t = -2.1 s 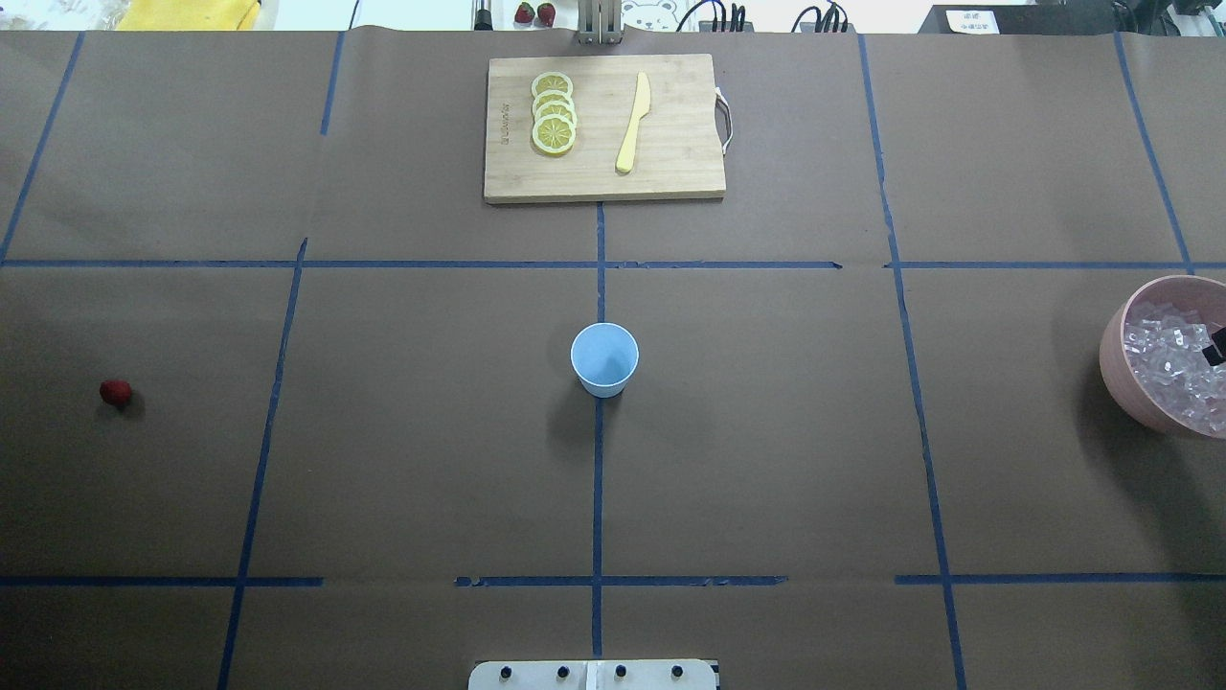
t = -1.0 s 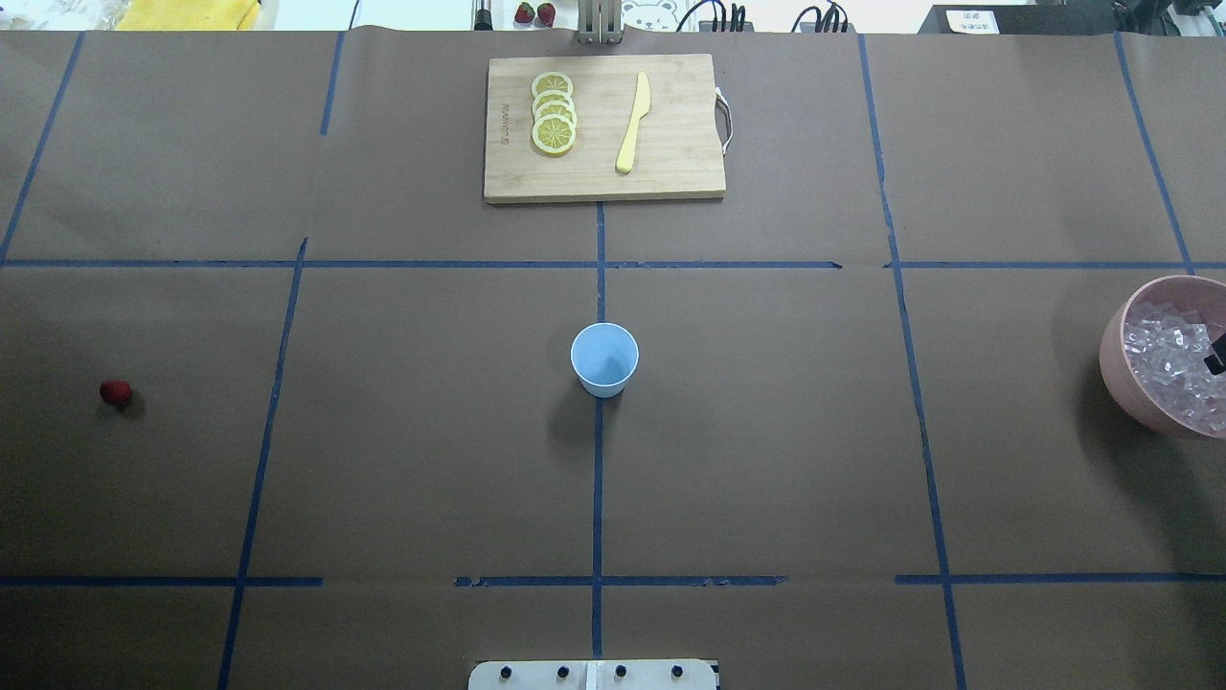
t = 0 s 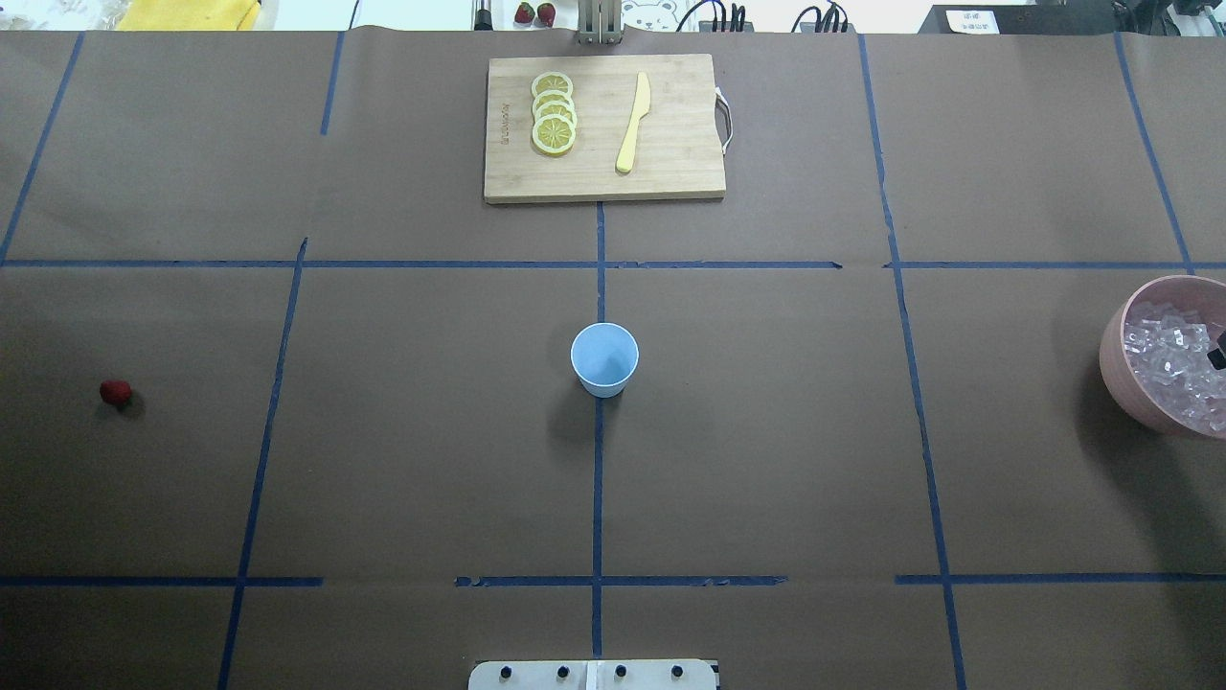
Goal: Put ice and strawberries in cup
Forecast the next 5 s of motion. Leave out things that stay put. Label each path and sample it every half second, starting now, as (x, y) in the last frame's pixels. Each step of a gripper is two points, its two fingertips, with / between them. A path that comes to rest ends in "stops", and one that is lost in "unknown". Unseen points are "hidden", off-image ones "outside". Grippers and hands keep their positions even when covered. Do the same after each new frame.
clear ice cube: hidden hidden (1065, 276) (857, 289) (693, 325) (627, 351) (612, 360) stops
right gripper: (1213, 364)/(1224, 368) outside (1052, 272)/(1077, 278) (844, 285)/(869, 293) (681, 321)/(705, 332) (615, 346)/(640, 357) (590, 346)/(635, 361) (613, 321)/(679, 344) (755, 293)/(832, 317) (974, 301)/(1053, 315) (1068, 329)/(1141, 338)

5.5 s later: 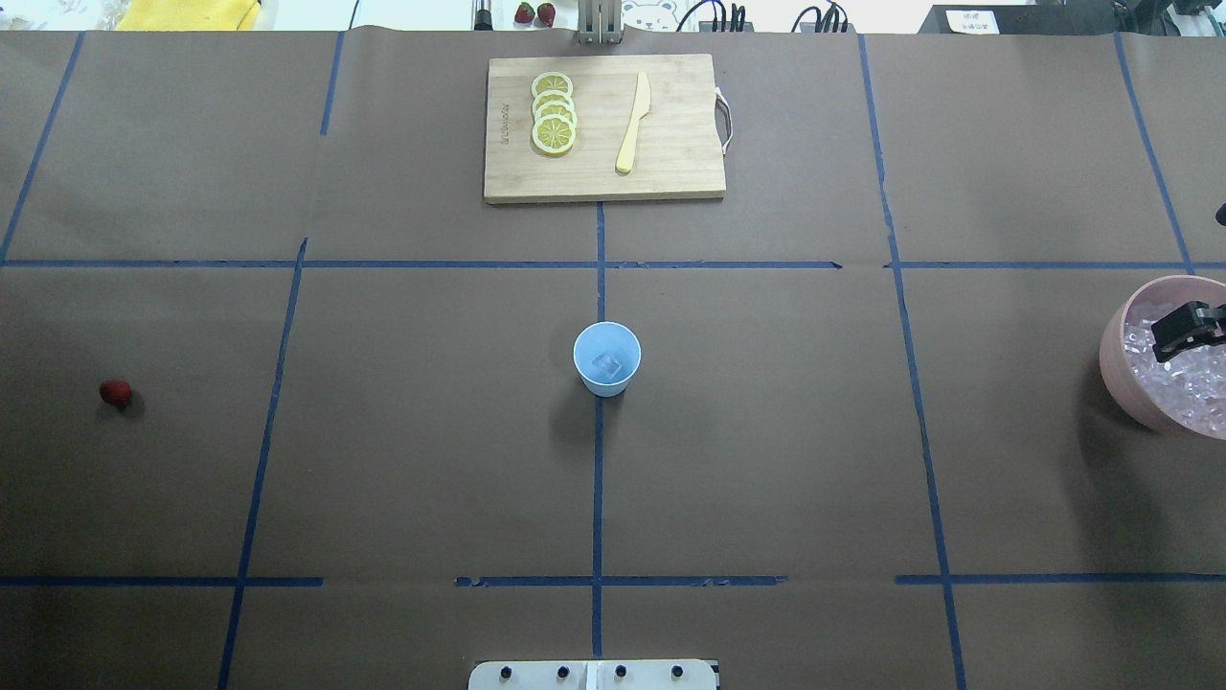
clear ice cube: (1178, 376) (1178, 376) (1178, 376) (1178, 376) (1178, 376) (1178, 376) (1179, 373) (1191, 350) (1006, 348) (813, 346) (621, 345)
right gripper: (1159, 357)/(1224, 360) (1154, 363)/(1224, 367) (1159, 368)/(1224, 372) (1158, 370)/(1224, 372) (1157, 374)/(1222, 373) (1159, 377)/(1209, 375) (1168, 373)/(1194, 371) (1180, 346)/(1206, 346) (994, 343)/(1020, 347) (802, 341)/(827, 349) (609, 340)/(634, 350)

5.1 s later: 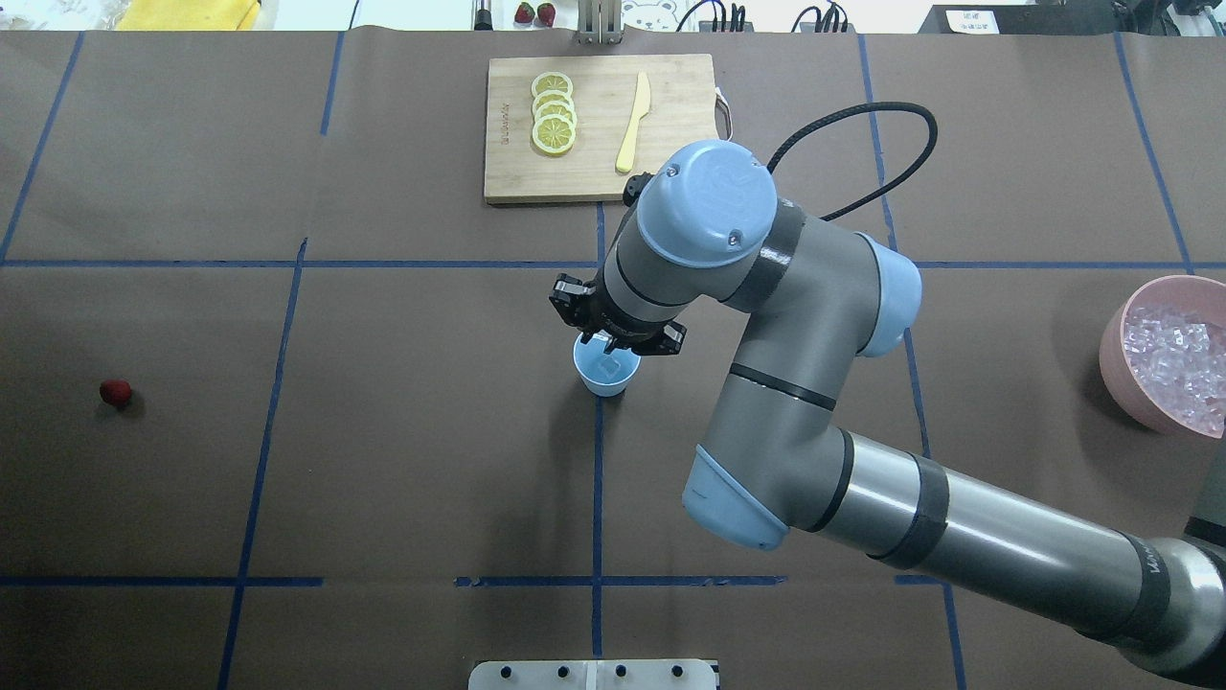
clear ice cube: (596, 345) (601, 362) stops
right gripper: (584, 339)/(609, 351) (586, 355)/(616, 369) (577, 345)/(643, 374) (717, 291)/(801, 325) (986, 298)/(1077, 308) (1175, 320)/(1219, 324) (1181, 316)/(1224, 323) (1174, 322)/(1224, 329) (1166, 332)/(1224, 337) (1159, 341)/(1224, 344) (1165, 343)/(1211, 345)

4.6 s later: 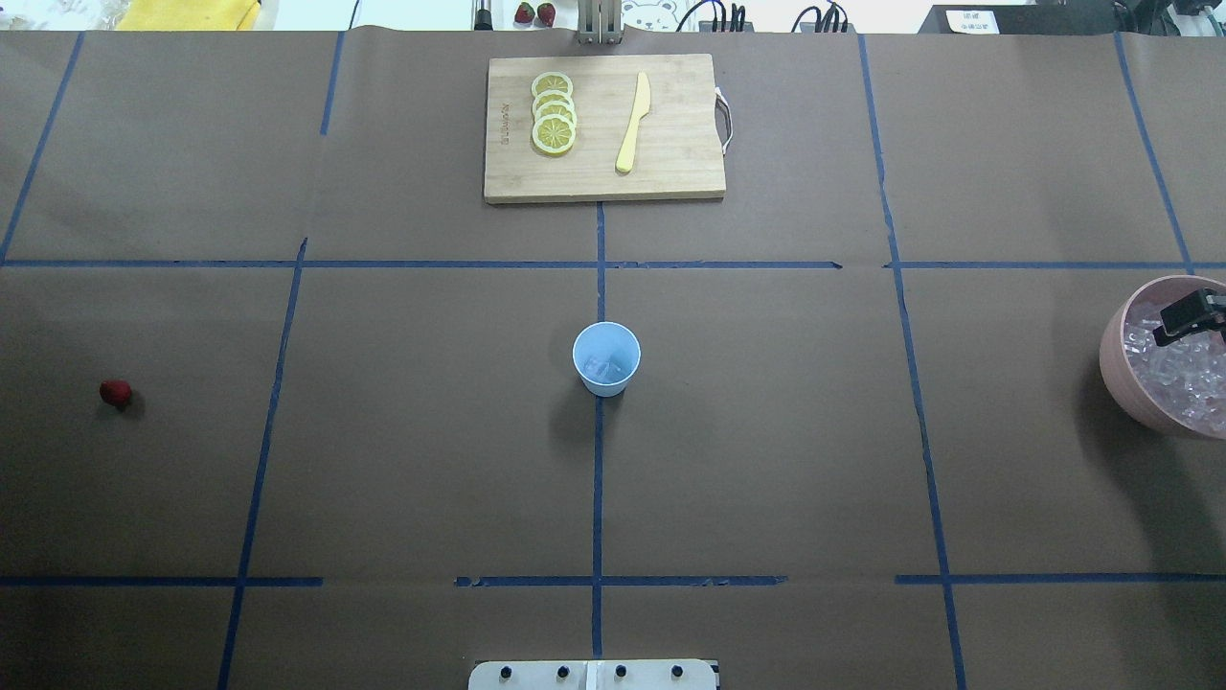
clear ice cube: (1188, 345) (1188, 345) (1191, 342) (1167, 299) (928, 281) (669, 315) (602, 342) (605, 351) (605, 362) stops
right gripper: (1157, 343)/(1224, 345) (1168, 343)/(1208, 344) (1176, 340)/(1206, 340) (1153, 297)/(1182, 299) (916, 276)/(941, 288) (657, 309)/(681, 323) (590, 335)/(615, 350) (597, 334)/(628, 353) (611, 306)/(664, 341) (754, 257)/(834, 307) (987, 263)/(1072, 291)

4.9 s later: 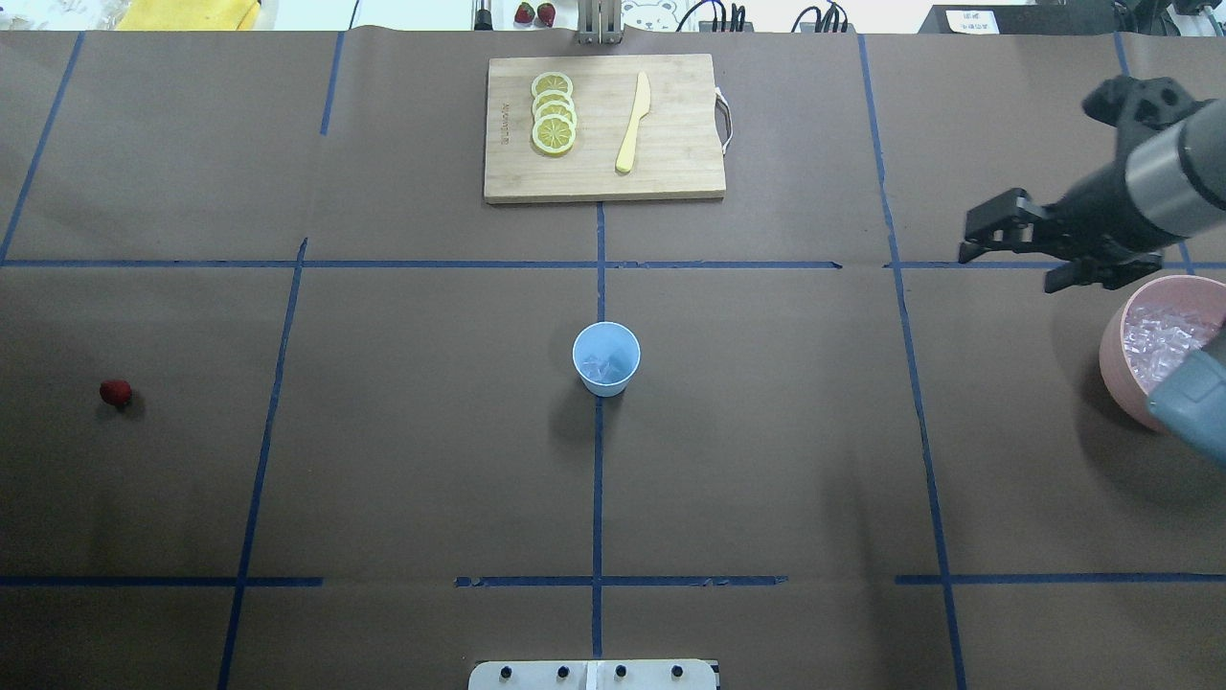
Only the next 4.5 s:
red strawberry: (117, 393) (117, 393) (117, 393) (117, 393) (117, 393) (117, 393) hidden (209, 362) (426, 339) (591, 339)
left gripper: outside (86, 380)/(27, 380) (122, 381)/(71, 381) (137, 384)/(92, 385) (144, 388)/(101, 390) (142, 393)/(109, 395) (142, 390)/(117, 395) (224, 362)/(196, 365) (445, 335)/(415, 343) (607, 333)/(582, 343)
right gripper: (962, 259)/(1048, 289) (1128, 284)/(1206, 301) (1190, 289)/(1224, 301) (1201, 289)/(1224, 300) stops

